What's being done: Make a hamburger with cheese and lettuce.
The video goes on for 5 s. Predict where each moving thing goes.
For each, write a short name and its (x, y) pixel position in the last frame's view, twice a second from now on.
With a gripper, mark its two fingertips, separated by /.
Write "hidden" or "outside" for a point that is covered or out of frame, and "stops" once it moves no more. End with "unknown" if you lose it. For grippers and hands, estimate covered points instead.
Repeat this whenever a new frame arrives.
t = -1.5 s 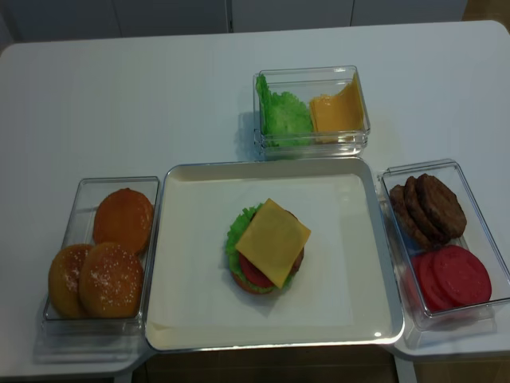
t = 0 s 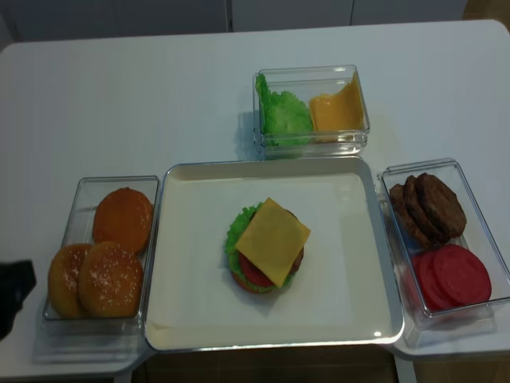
black gripper: (33, 279)/(22, 298) (43, 265)/(33, 276) (53, 251)/(43, 253) (60, 251)/(50, 252) (67, 255)/(56, 258) (75, 259)/(62, 263) (76, 261)/(64, 266) (76, 262)/(64, 267) (76, 261)/(64, 266) (75, 259)/(64, 264) (73, 253)/(63, 258)

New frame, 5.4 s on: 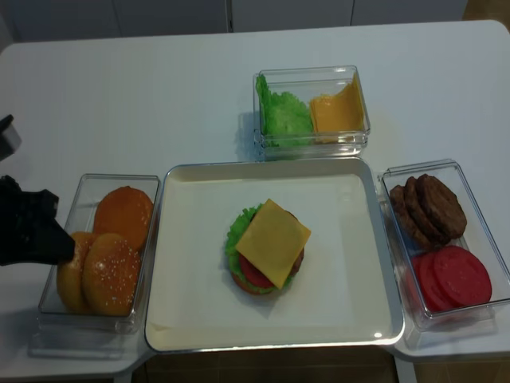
sesame top bun: (82, 273) (81, 272) (80, 270) (79, 269) (78, 269) (76, 270) (76, 270) (77, 270) (77, 270) (77, 270) (72, 265)

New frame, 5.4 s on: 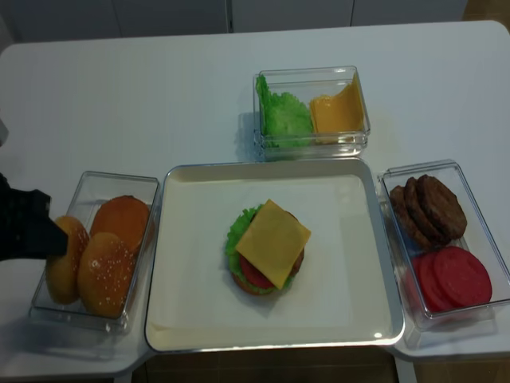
sesame top bun: (68, 260) (49, 183) (95, 158) (142, 135) (174, 168) (207, 181) (240, 180) (259, 194) (276, 207) (277, 210) (277, 211)
sesame top bun: (106, 275) (95, 279) stops
black gripper: (66, 245)/(55, 250) (46, 170)/(34, 174) (88, 145)/(76, 149) (132, 121)/(120, 127) (164, 154)/(152, 160) (195, 166)/(185, 174) (225, 164)/(218, 176) (245, 176)/(238, 188) (263, 188)/(257, 199) (264, 190)/(257, 202) (264, 191)/(257, 203)

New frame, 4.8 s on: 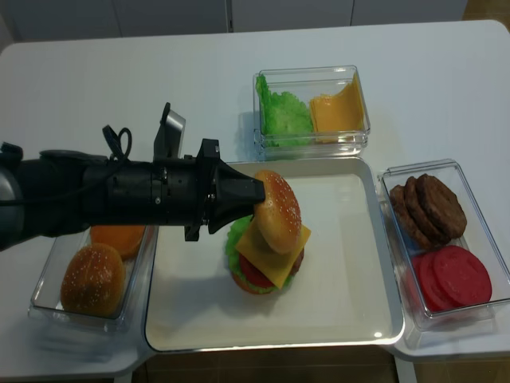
sesame top bun: (277, 211) (278, 213) (280, 221) (279, 227) (279, 227) (279, 227) (276, 229) (271, 233) (270, 233) stops
black gripper: (264, 191)/(257, 203) (265, 194)/(258, 205) (266, 201)/(259, 213) (265, 207)/(259, 219) (265, 207)/(259, 219) (265, 206)/(259, 219) (263, 209)/(254, 225) (259, 215)/(247, 233) (258, 216)/(245, 234) stops

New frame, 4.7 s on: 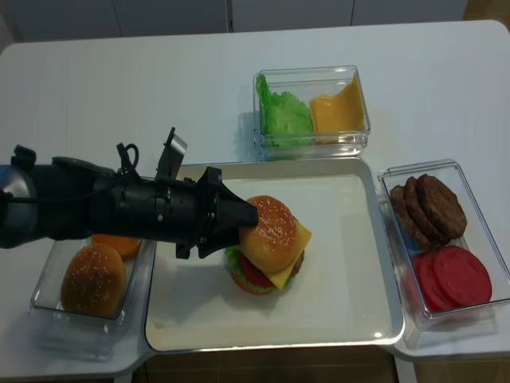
black gripper: (257, 216)/(244, 235) (258, 213)/(241, 237) (257, 214)/(238, 239) (255, 217)/(237, 241) (256, 219)/(238, 243) (254, 219)/(236, 243) (251, 216)/(235, 241) (259, 221)/(241, 246) (245, 209)/(228, 233) (193, 209)/(179, 222) (106, 242)/(96, 250)

